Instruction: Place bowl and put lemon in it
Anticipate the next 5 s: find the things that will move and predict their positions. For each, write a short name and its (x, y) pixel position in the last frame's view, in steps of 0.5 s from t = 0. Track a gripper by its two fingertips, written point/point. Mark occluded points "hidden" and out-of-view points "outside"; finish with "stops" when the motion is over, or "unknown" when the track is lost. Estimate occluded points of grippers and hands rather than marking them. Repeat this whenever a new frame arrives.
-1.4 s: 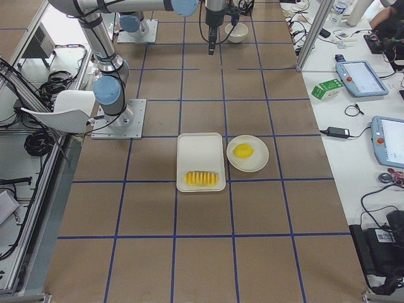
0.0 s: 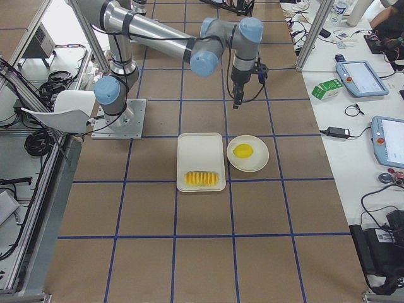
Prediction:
white bowl: hidden hidden (236, 33) (236, 32) (237, 31) hidden hidden (226, 61) stops
yellow lemon: (243, 151) (243, 151) (243, 151) (242, 150) (241, 141) (238, 118) (236, 96) (233, 77) (231, 67) (229, 58) (227, 55)
left gripper: (235, 108)/(237, 101) (243, 131)/(243, 124) (251, 153)/(249, 145) (249, 155)/(247, 147) (247, 147)/(246, 139) (243, 125)/(243, 117) (240, 103)/(241, 94) (237, 83)/(237, 75) (234, 73)/(235, 65) (231, 64)/(232, 57) (229, 60)/(230, 53)
right gripper: (235, 30)/(236, 26) (235, 31)/(236, 26) (235, 31)/(236, 26) (236, 28)/(236, 25) (235, 30)/(235, 27) (231, 38)/(231, 34) (227, 45)/(228, 42) (226, 56)/(226, 52) (226, 52)/(226, 48) (226, 45)/(226, 41) (226, 40)/(227, 36)

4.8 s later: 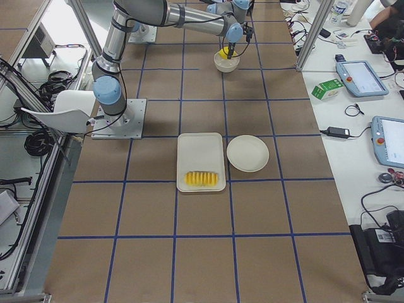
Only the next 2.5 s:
yellow lemon: (227, 53) (227, 58) (227, 61) stops

